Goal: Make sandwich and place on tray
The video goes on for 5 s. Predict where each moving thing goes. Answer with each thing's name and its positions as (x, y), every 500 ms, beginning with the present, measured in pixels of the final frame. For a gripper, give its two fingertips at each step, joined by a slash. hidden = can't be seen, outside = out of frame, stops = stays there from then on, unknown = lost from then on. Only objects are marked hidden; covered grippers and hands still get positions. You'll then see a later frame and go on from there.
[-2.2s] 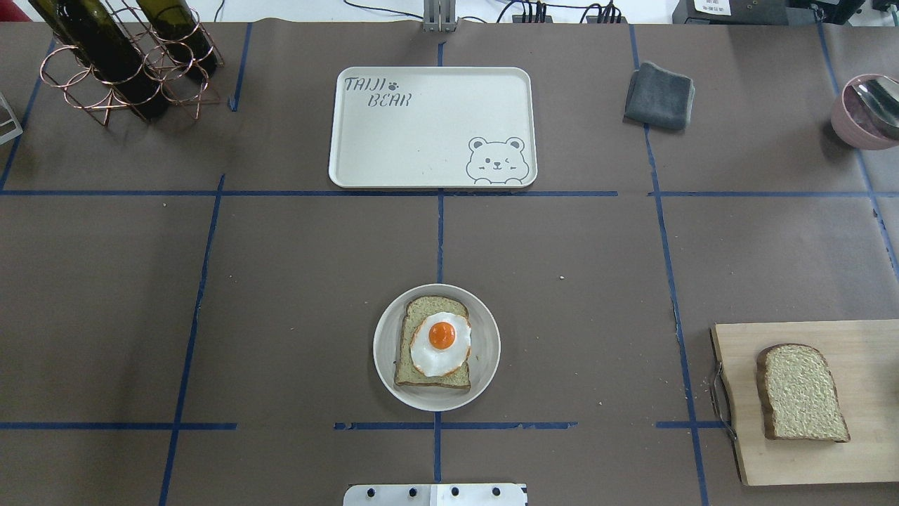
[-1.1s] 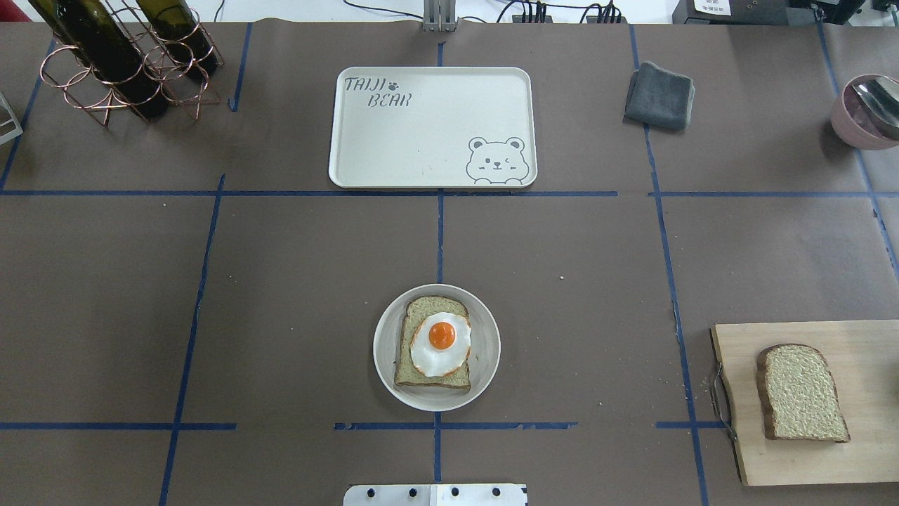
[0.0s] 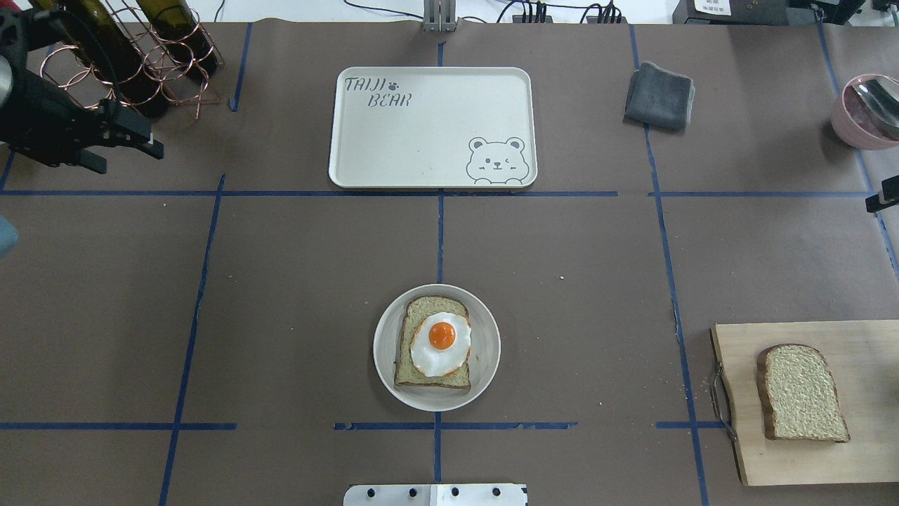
robot's left gripper: (109, 171)/(163, 158) (210, 215)/(261, 195) (279, 241)/(329, 218) (302, 247)/(352, 221) (314, 249)/(364, 222) stops
robot's right gripper: (866, 212)/outside (834, 279)/(887, 287) (809, 312)/(862, 317) (815, 347)/(868, 347) (812, 373)/(859, 372) (821, 392)/(859, 390) (821, 398)/(850, 396) (818, 401)/(847, 399) (827, 400)/(835, 399) (822, 396)/(830, 395) (821, 380)/(825, 380)

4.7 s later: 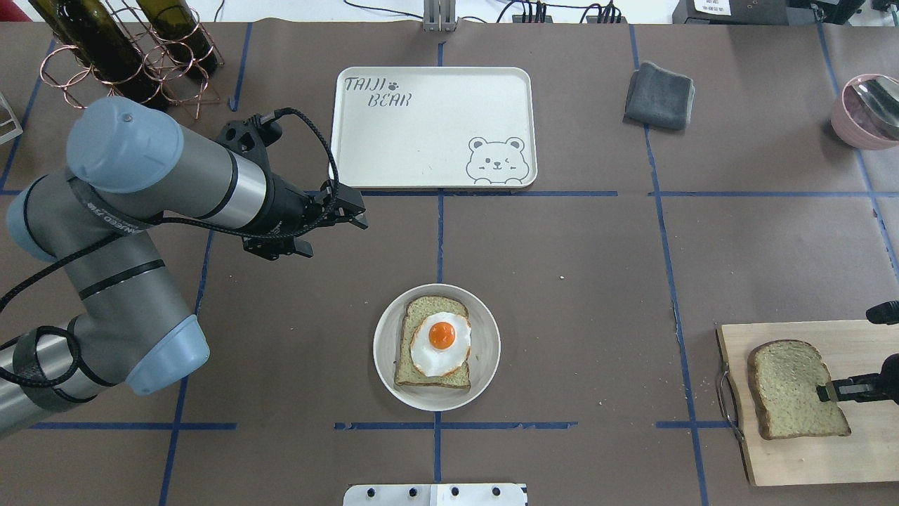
slice of bread: (796, 391) (791, 377) (746, 313) (635, 284) (516, 294) (452, 313) (435, 315) stops
robot's left gripper: (312, 250)/(363, 224) (312, 250)/(362, 224) (312, 250)/(362, 225) (313, 251)/(363, 225) (312, 253)/(361, 227) (311, 254)/(361, 228) (311, 256)/(361, 231) (324, 276)/(373, 253) (352, 309)/(384, 297) (363, 343)/(391, 334) (368, 357)/(391, 350)
robot's right gripper: (821, 392)/(828, 391) (818, 369)/(821, 369) (784, 318)/(787, 318) (664, 272)/(667, 273) (537, 301)/(541, 301) (466, 315)/(470, 315) (460, 321)/(464, 321) (451, 317)/(480, 319) (475, 269)/(530, 278) (510, 244)/(566, 256) (528, 238)/(586, 251)

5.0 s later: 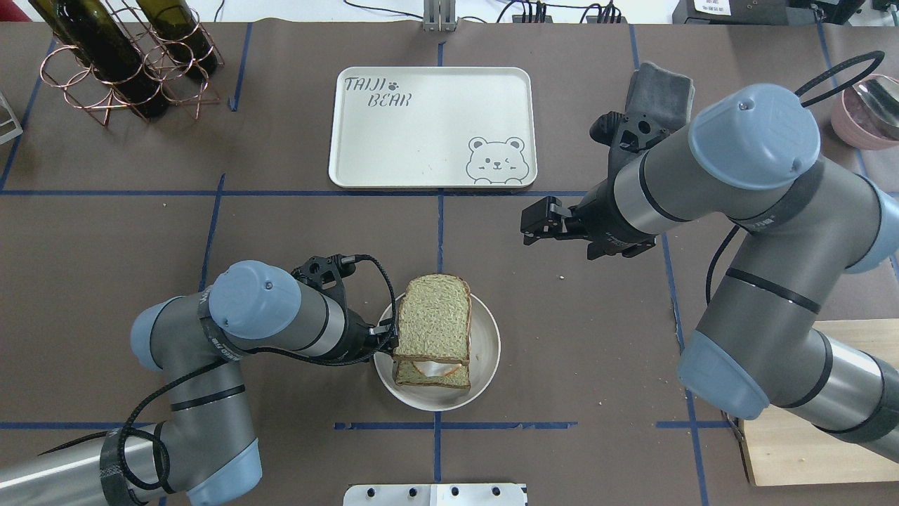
slice of bread: (434, 319) (434, 319) (441, 304) (440, 263) (429, 199) (419, 136) (417, 119) (416, 101) stops
round white plate: (437, 347) (437, 347) (442, 334) (443, 293) (438, 226) (433, 161) (432, 142) (430, 123) stops
slice of bread: (434, 343) (434, 343) (440, 329) (441, 290) (436, 227) (431, 164) (430, 145) (429, 126) stops
fried egg: (441, 343) (441, 343) (446, 329) (446, 288) (438, 221) (431, 154) (431, 136) (430, 117) stops
robot's left gripper: (368, 357)/(391, 350) (378, 357)/(384, 355) (383, 353)/(387, 352) (386, 324)/(390, 322) (381, 267)/(384, 265) (389, 202)/(391, 200) (390, 159)/(391, 156) (399, 154)/(400, 151) (401, 156)/(404, 151) (359, 190)/(388, 153) (271, 188)/(321, 163)
robot's right gripper: (528, 238)/(586, 251) (535, 235)/(593, 248) (563, 232)/(623, 240) (622, 235)/(686, 234) (716, 239)/(780, 227) (820, 233)/(883, 215) (884, 226)/outside (893, 224)/outside (894, 221)/outside outside outside

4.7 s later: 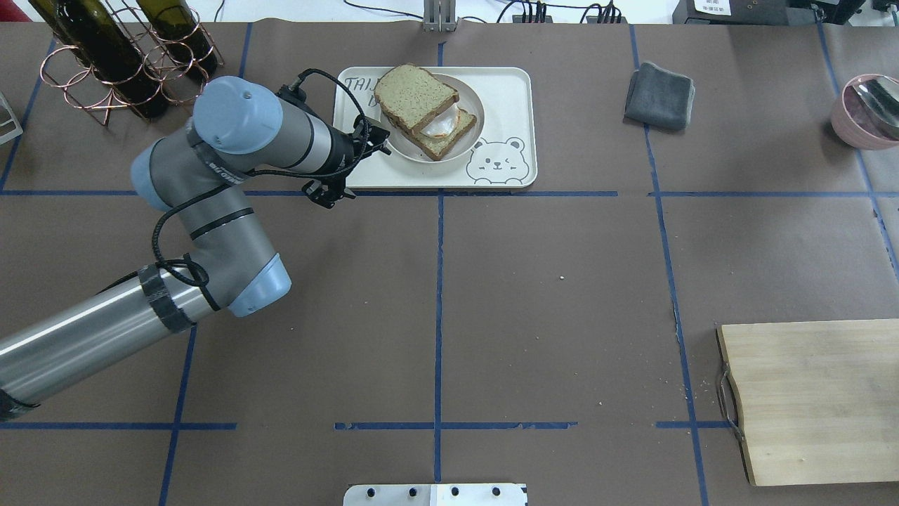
robot's left gripper: (328, 198)/(365, 162) (225, 171)/(282, 153) (84, 145)/(147, 147) outside outside outside outside stops

